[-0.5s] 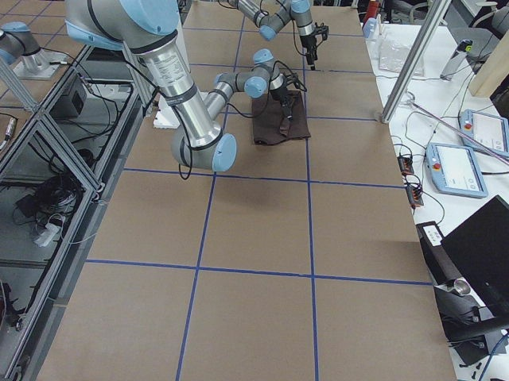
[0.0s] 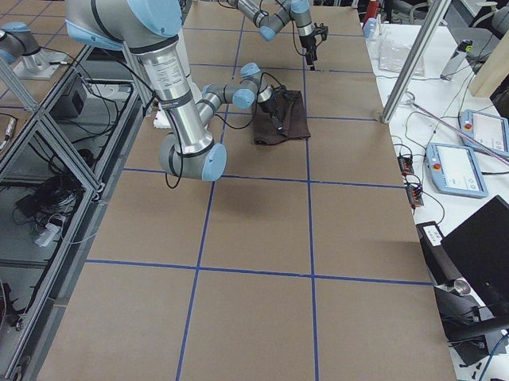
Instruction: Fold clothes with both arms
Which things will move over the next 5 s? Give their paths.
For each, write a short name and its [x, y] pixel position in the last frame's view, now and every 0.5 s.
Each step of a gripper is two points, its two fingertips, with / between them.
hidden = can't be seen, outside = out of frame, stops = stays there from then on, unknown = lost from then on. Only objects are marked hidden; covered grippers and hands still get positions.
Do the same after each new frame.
robot's left gripper: [315, 62]/[312, 71] [314, 62]/[312, 71] [314, 62]/[312, 71] [314, 62]/[312, 71] [314, 62]/[312, 71] [306, 72]/[305, 81] [295, 84]/[295, 94] [295, 85]/[295, 95] [303, 76]/[301, 88] [309, 66]/[307, 76] [304, 39]/[300, 48]
robot's right gripper: [279, 122]/[282, 132] [280, 128]/[282, 133] [286, 131]/[286, 131] [301, 130]/[301, 130] [307, 128]/[309, 132] [311, 114]/[314, 126] [313, 115]/[317, 128] [313, 116]/[317, 130] [313, 118]/[316, 131] [313, 118]/[316, 132] [308, 135]/[315, 150]

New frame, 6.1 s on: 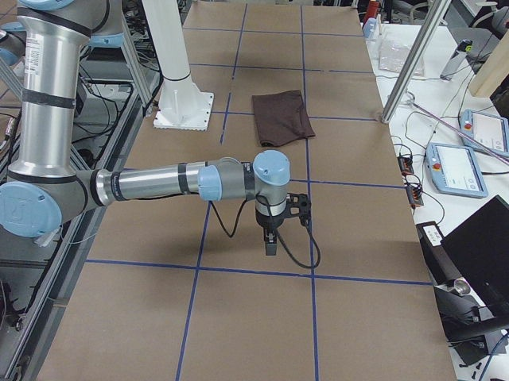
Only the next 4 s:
robot's left gripper: outside/[290, 2] outside outside/[268, 1] stops
robot's right gripper: [268, 227]/[270, 253] [249, 237]/[246, 264] stops

